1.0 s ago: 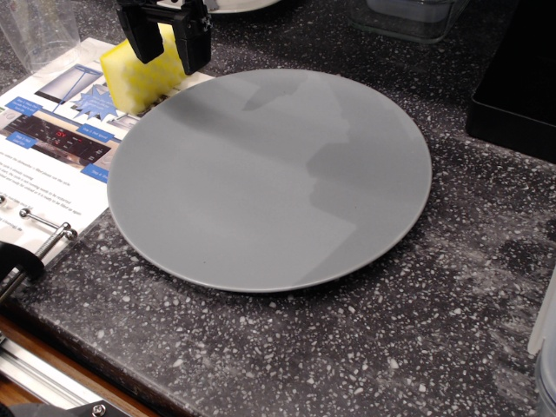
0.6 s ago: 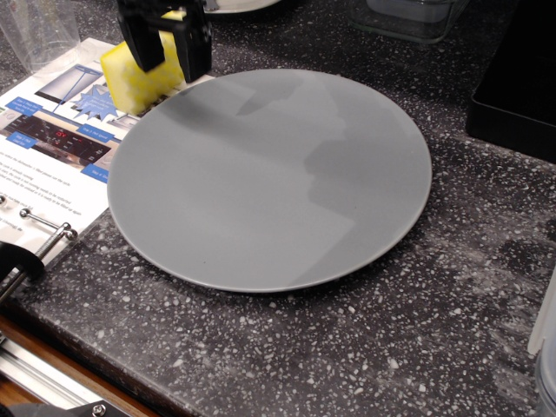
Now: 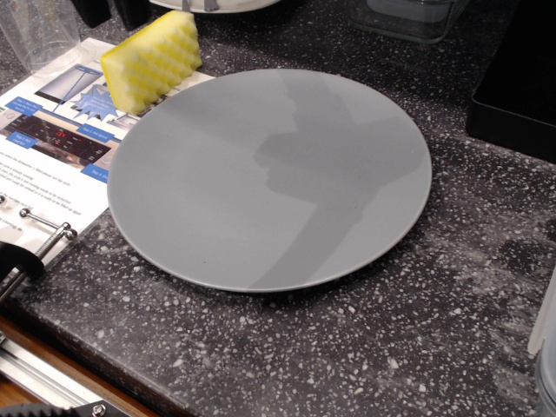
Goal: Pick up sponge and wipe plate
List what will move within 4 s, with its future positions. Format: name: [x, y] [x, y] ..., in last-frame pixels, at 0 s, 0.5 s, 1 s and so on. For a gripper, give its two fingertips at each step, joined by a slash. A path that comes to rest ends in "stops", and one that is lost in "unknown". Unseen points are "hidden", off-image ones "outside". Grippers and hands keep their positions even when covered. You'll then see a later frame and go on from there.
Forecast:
yellow sponge: [151, 63] [149, 63] [161, 56] [167, 56] [154, 74] [176, 90] [220, 104] [277, 126] [334, 148]
black robot gripper: [96, 25]/[135, 28] [101, 78]/[142, 84] [117, 74]/[150, 80] [120, 74]/[139, 76] [95, 99]/[108, 101] [122, 117]/[136, 121] [169, 134]/[185, 141] [228, 159]/[246, 166] [288, 183]/[308, 191]

